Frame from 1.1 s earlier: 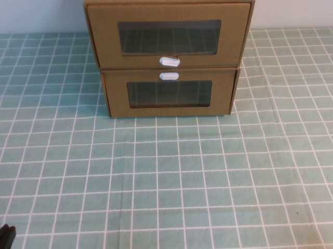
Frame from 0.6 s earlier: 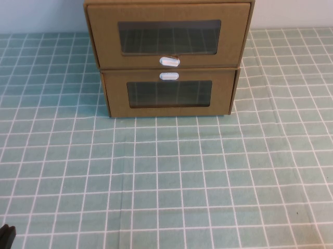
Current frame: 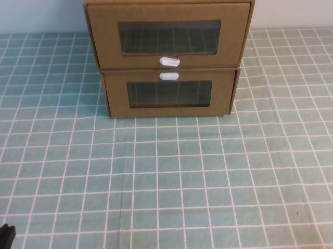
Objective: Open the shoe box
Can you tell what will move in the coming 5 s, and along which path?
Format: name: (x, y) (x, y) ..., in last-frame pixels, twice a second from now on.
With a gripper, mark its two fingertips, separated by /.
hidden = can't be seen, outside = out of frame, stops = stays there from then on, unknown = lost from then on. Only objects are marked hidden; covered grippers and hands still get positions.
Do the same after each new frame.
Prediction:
brown cardboard shoe box drawer with window: (169, 35) (169, 35) (169, 35) (169, 35) (169, 35) (169, 36) (170, 38) (171, 42) (170, 41) (170, 53) (171, 67)
left gripper: (6, 224)/(14, 227) outside outside outside outside outside outside (140, 0)/(140, 2) (140, 0)/(140, 2) outside outside
right gripper: outside outside outside outside outside (256, 45)/(256, 52) (193, 64)/(189, 73) (170, 62)/(168, 72) (171, 63)/(170, 68) (169, 90)/(167, 96) (166, 128)/(163, 136)

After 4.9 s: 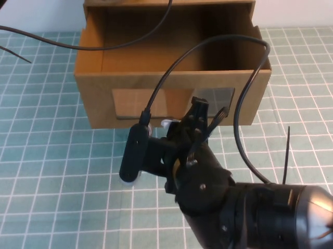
left gripper: outside outside outside outside outside (0, 172)/(2, 177) outside (0, 217)/(1, 222) (0, 226)/(5, 227) stops
right gripper: (173, 123)/(172, 129) (146, 143)/(137, 157) outside outside outside outside outside outside outside outside outside

